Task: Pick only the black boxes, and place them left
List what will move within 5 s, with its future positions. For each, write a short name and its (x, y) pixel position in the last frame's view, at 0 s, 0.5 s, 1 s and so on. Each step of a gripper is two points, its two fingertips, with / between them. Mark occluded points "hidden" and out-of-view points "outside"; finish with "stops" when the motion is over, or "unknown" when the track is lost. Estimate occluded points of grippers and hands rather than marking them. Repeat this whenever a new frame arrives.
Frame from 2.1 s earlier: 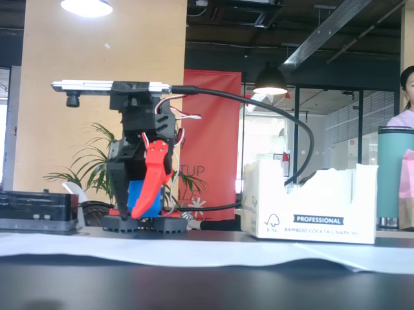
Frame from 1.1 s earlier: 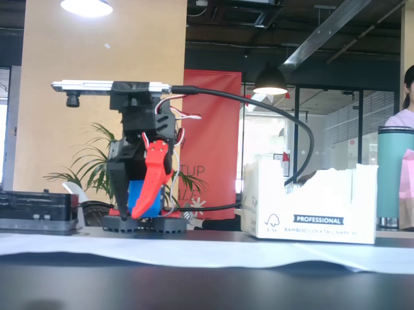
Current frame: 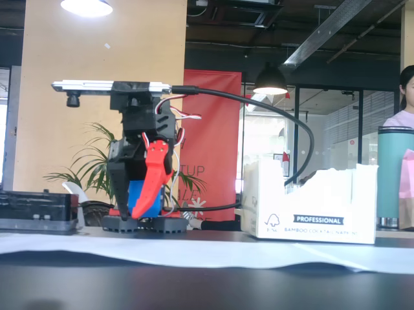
black and white box: hidden hidden hidden hidden hidden hidden hidden hidden (47, 209) (74, 210) (106, 211)
gripper: (131, 228)/(131, 228) (131, 228)/(131, 228) (131, 228)/(131, 228) (131, 228)/(131, 228) (131, 218)/(154, 217) (123, 138)/(188, 139) (87, 92)/(175, 105) (34, 107)/(125, 127) (17, 122)/(114, 141) (28, 160)/(131, 177) (78, 204)/(179, 211)

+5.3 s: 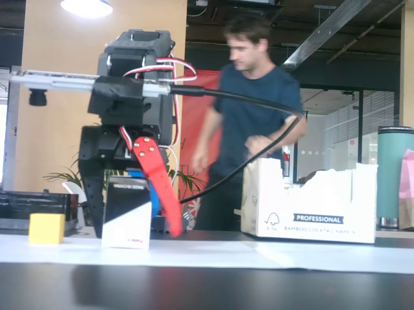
black and white box: (127, 212) (167, 186) (236, 144) (277, 115) (293, 117) (305, 140) (320, 176) (326, 201) (327, 205) stops
black and white box: hidden hidden (14, 211) (44, 212) (74, 213) (107, 214) (142, 215) (172, 216) (196, 217) (224, 218) (242, 219)
black and white box: hidden hidden hidden hidden hidden hidden (1, 207) (3, 207) (10, 207) (25, 208) (39, 208)
yellow cube: (47, 229) (75, 229) (112, 230) (141, 231) (169, 232) (195, 233) (222, 234) (246, 235) (264, 236) (285, 236) (300, 237)
green cube: hidden hidden hidden (6, 227) (27, 228) (58, 229) (87, 230) (112, 231) (132, 231) (156, 232) (172, 232)
gripper: (107, 246)/(185, 250) (154, 251)/(186, 250) (231, 173)/(260, 168) (278, 143)/(301, 134) (285, 139)/(305, 132) (295, 162)/(314, 159) (311, 185)/(330, 185) (297, 184)/(346, 191) (302, 150)/(348, 145) (286, 128)/(350, 121) (245, 116)/(329, 112)

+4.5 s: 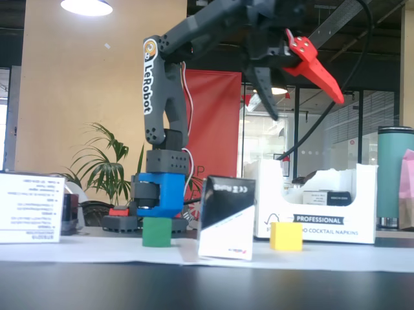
black and white box: (226, 218) (243, 219) (274, 220) (299, 221) (324, 222) (339, 222) (360, 205) (363, 131) (333, 121) (301, 149) (285, 176)
black and white box: (26, 208) (39, 208) (66, 209) (89, 209) (111, 210) (124, 211) (141, 211) (171, 212) (197, 213) (219, 214) (240, 215)
yellow cube: (286, 236) (301, 237) (325, 238) (346, 239) (369, 240) (381, 240) (395, 241) (409, 240) hidden hidden hidden
green cube: (157, 232) (173, 232) (199, 233) (221, 234) (242, 235) (254, 235) (271, 236) (298, 237) (324, 238) (345, 239) (365, 239)
orange cube: hidden hidden hidden hidden (10, 235) (23, 235) (43, 236) (79, 237) (112, 238) (140, 239) (166, 239)
gripper: (282, 126)/(350, 120) (245, 116)/(330, 111) (230, 117)/(328, 114) (229, 149)/(338, 146) (266, 198)/(382, 189) (308, 255)/(371, 248) (354, 252)/(388, 247) (364, 159)/(393, 151) (330, 128)/(352, 121) (293, 168)/(311, 164) (278, 185)/(315, 181)

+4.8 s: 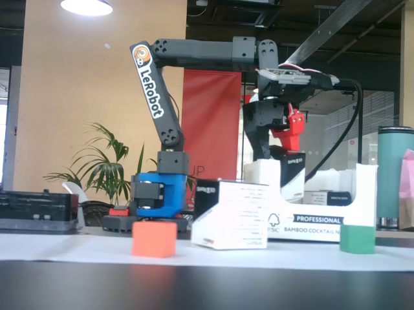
black and white box: (285, 176) hidden hidden hidden (294, 209) hidden hidden hidden (294, 209) stops
black and white box: (230, 214) (255, 215) (279, 216) (303, 218) (322, 218) (316, 215) (304, 182) (293, 149) (289, 145) (296, 185) (299, 209)
green cube: (357, 239) (377, 240) (396, 240) (413, 241) hidden hidden hidden hidden hidden hidden hidden
orange cube: (155, 239) (184, 240) (213, 241) (243, 242) (264, 243) (287, 244) (316, 245) (345, 247) (370, 248) (390, 248) (402, 249)
gripper: (275, 187)/(294, 186) (306, 158)/(354, 144) (324, 114)/(400, 86) (299, 155)/(385, 138) (295, 202)/(382, 206) (299, 249)/(326, 254) (318, 182)/(346, 180) (311, 134)/(334, 130) (274, 164)/(294, 164) (267, 165)/(312, 165) (260, 141)/(312, 131)

